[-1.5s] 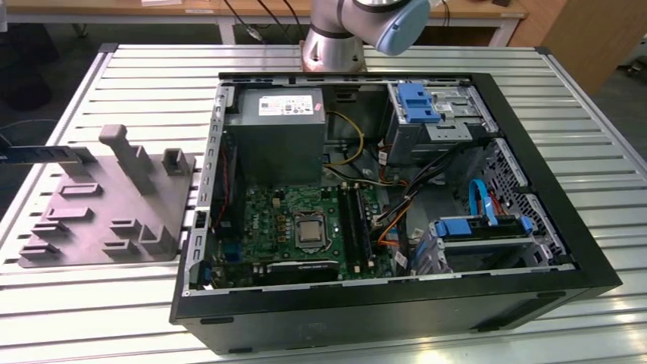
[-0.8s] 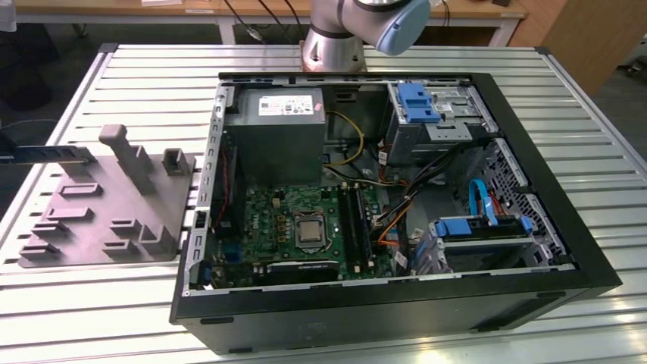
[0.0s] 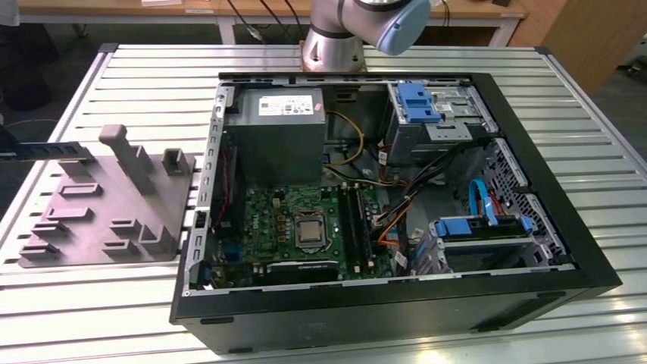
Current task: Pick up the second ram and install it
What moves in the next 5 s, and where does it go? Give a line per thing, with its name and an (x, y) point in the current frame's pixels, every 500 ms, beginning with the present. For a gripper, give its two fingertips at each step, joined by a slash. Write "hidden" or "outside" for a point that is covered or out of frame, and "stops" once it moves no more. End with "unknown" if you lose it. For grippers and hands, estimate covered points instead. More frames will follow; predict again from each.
blue RAM stick: (24, 152) (31, 151) (38, 150) (46, 149) (53, 149) (71, 148) (68, 144) (65, 140) (64, 136) (71, 136) (88, 135)
gripper: (22, 159)/(21, 160) (19, 157)/(19, 158) (23, 157)/(22, 158) (38, 156)/(38, 157) (58, 155)/(57, 156) (74, 155)/(74, 156) (73, 152)/(73, 153) (66, 144)/(65, 145) (65, 143)/(65, 144) (73, 143)/(72, 144) (91, 142)/(91, 143)

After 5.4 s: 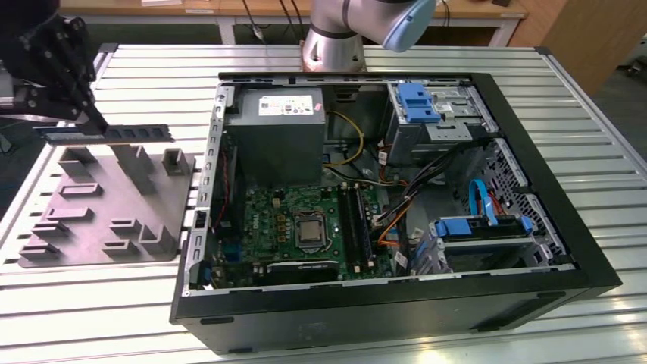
blue RAM stick: (103, 134) (126, 134) (149, 134) (173, 134) (193, 133) (212, 132) (233, 132) (253, 131) (273, 131) (292, 131) (312, 131)
gripper: (109, 142)/(108, 143) (130, 141)/(130, 142) (151, 140)/(151, 141) (172, 139)/(172, 140) (193, 139)/(193, 140) (214, 138)/(214, 139) (234, 137)/(234, 138) (254, 137)/(254, 138) (275, 136)/(275, 137) (295, 135)/(295, 136) (315, 135)/(315, 136)

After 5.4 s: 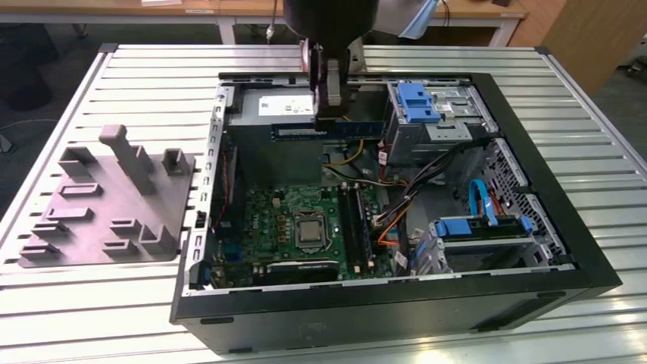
blue RAM stick: (328, 130) (329, 133) (330, 136) (331, 140) (332, 145) (334, 150) (335, 153) stops
gripper: (327, 134)/(328, 135) (328, 134)/(328, 135) (328, 138)/(329, 139) (329, 144)/(329, 145) (330, 151)/(330, 152) (332, 155)/(332, 156) (335, 158)/(335, 159) stops

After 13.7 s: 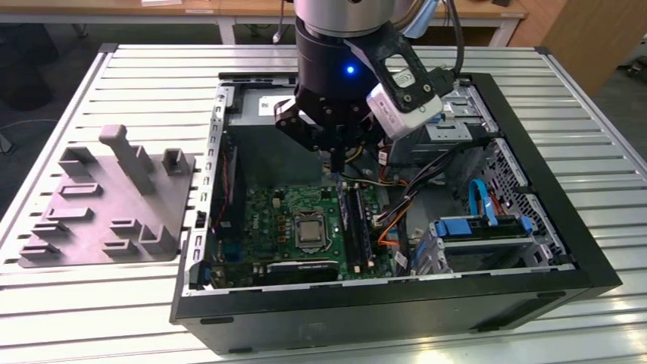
gripper: (341, 173)/(340, 173) (341, 171)/(340, 171) (341, 171)/(340, 171) (341, 171)/(340, 171) (341, 172)/(340, 172) (341, 172)/(340, 172) (341, 173)/(340, 173) (344, 174)/(343, 174) (345, 174)/(344, 174) (352, 175)/(351, 175) (354, 178)/(353, 178)

